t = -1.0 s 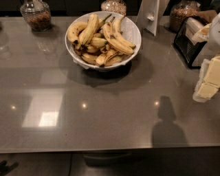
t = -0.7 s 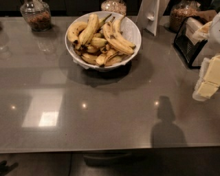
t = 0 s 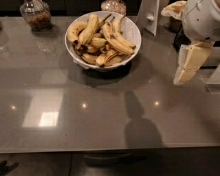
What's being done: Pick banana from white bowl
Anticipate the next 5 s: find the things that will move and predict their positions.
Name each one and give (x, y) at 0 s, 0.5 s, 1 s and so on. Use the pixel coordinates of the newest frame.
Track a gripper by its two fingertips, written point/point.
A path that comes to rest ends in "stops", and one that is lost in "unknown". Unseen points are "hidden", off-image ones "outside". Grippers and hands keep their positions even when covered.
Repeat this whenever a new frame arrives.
robot gripper: (177, 83)/(162, 13) (159, 63)/(129, 4) (151, 53)/(98, 2) (150, 51)/(95, 0) (137, 44)/(87, 0) (117, 33)/(77, 1) (97, 23)/(66, 2) (98, 26)/(68, 7) (99, 29)/(71, 12) (101, 32)/(75, 16) (100, 32)/(80, 19)

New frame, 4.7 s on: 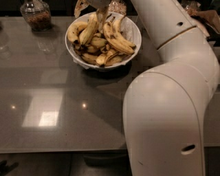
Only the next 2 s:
yellow banana: (89, 30) (89, 30) (89, 30) (95, 25) (104, 21)
robot gripper: (101, 33)/(76, 18) (99, 31)/(81, 20) (97, 29)/(87, 22) (104, 26)/(94, 18) (113, 23)/(103, 15)

